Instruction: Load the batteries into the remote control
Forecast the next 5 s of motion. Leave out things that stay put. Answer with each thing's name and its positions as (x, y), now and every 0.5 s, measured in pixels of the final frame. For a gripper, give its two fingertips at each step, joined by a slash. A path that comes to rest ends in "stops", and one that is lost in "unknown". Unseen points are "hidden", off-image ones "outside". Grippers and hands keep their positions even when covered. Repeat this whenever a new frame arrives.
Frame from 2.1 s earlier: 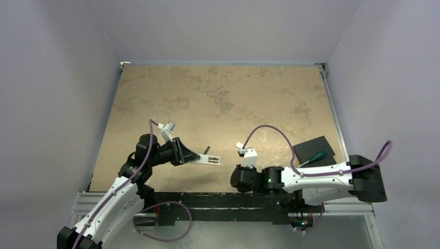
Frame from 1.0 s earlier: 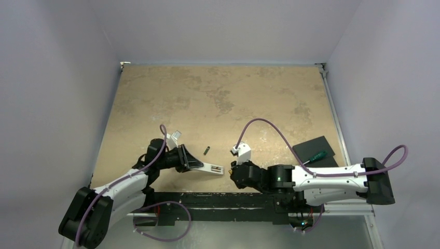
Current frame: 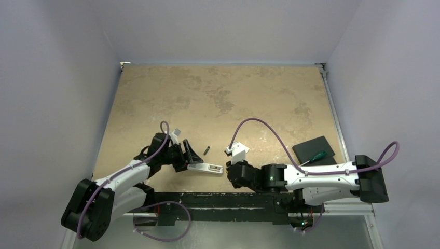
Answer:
robot's left gripper: (194, 166)/(202, 161) (188, 164)/(198, 159) (190, 166)/(200, 162) (193, 164)/(202, 161) (193, 161)/(203, 158) (191, 154)/(202, 153) (186, 141)/(197, 142) (176, 136)/(189, 138) (168, 133)/(182, 135) stops
robot's right gripper: (228, 176)/(230, 175) (228, 176)/(229, 175) (228, 176)/(229, 175) (227, 176)/(228, 174) (224, 175)/(226, 173) (223, 168)/(224, 166) (225, 168)/(225, 166) (222, 169)/(223, 167) stops

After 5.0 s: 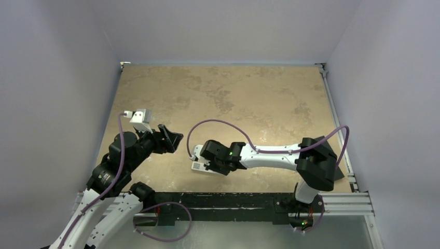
robot's left gripper: (167, 133)/(182, 135) (167, 133)/(182, 135) (167, 133)/(182, 135) (167, 133)/(182, 135) (167, 133)/(182, 135) (167, 133)/(182, 135) (171, 138)/(186, 137) (180, 153)/(192, 150) (186, 160)/(195, 157) (187, 165)/(195, 163) (191, 166)/(196, 165)
robot's right gripper: (221, 169)/(221, 167) (220, 170)/(221, 167) (220, 170)/(221, 166) (220, 169)/(222, 165) (219, 168)/(220, 165) (217, 164)/(220, 159) (223, 162)/(230, 156) stops

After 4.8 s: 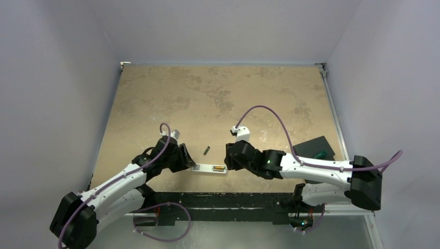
robot's right gripper: (225, 160)/(231, 159) (224, 162)/(230, 161) (224, 165)/(229, 164) (223, 166)/(228, 165) (222, 165)/(226, 165) (222, 166)/(225, 165) (222, 166)/(224, 166) (222, 167)/(223, 166) (219, 165)/(220, 165) (220, 164)/(221, 164) (219, 162)/(221, 161)

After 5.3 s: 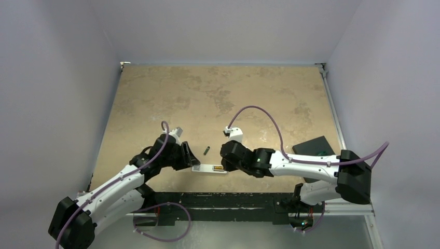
robot's left gripper: (194, 164)/(199, 163) (197, 172)/(203, 169) (197, 177)/(204, 174) stops
robot's right gripper: (222, 162)/(224, 162) (226, 161)/(228, 160) (223, 155)/(226, 154) (206, 150)/(215, 147) (203, 152)/(212, 149) (201, 147)/(210, 145) (203, 142)/(209, 141) (205, 144)/(210, 143) (211, 148)/(215, 147) (209, 145)/(215, 143) (207, 150)/(213, 146)

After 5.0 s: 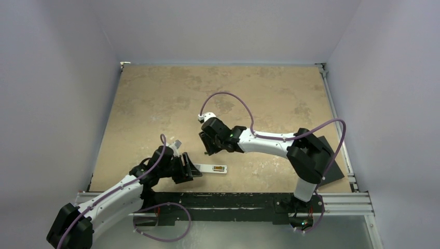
gold battery: (219, 169) (219, 169) (219, 169) (219, 169) (219, 169) (219, 169) (218, 170) (216, 174) (211, 176) (206, 172) (207, 170)
dark green battery: (209, 153) hidden hidden hidden (202, 145) (206, 143) (214, 143) (224, 150) (228, 159) (231, 162) (232, 162)
robot's left gripper: (194, 178)/(201, 175) (194, 178)/(201, 175) (194, 178)/(201, 175) (194, 178)/(201, 175) (195, 178)/(202, 174) (195, 177)/(203, 173) (197, 173)/(205, 170) (201, 165)/(209, 162) (208, 159)/(216, 156) (222, 162)/(230, 161) (227, 166)/(234, 167)
robot's right gripper: (207, 149)/(214, 145) (207, 155)/(215, 149) (205, 155)/(213, 148) (207, 154)/(212, 150) (210, 152)/(211, 151) (213, 149)/(213, 149) (221, 150)/(221, 150) (226, 157)/(226, 157) (230, 161)/(230, 161) (232, 163)/(232, 163) (233, 165)/(233, 165)

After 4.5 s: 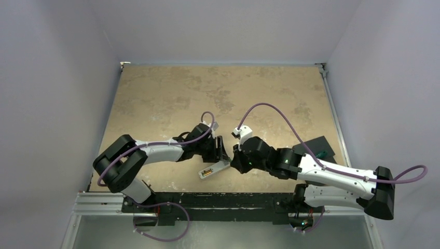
dark green battery: (231, 162) (232, 162) (232, 162) (230, 160) (227, 158) (220, 157) (210, 158) (203, 160) (201, 161) stops
robot's left gripper: (221, 161)/(229, 160) (227, 166)/(235, 167) (223, 165)/(232, 166) (218, 152)/(230, 154) (204, 141)/(218, 142) (186, 138)/(201, 138) (173, 138)/(188, 138) (166, 139)/(182, 138) (161, 138)/(178, 137) stops
robot's right gripper: (232, 163)/(232, 163) (233, 165)/(233, 165) (233, 165)/(233, 165) (232, 162)/(232, 162) (229, 160)/(229, 160) (224, 160)/(224, 160) (216, 163)/(216, 163) (212, 164)/(212, 164) (210, 167)/(211, 166) stops

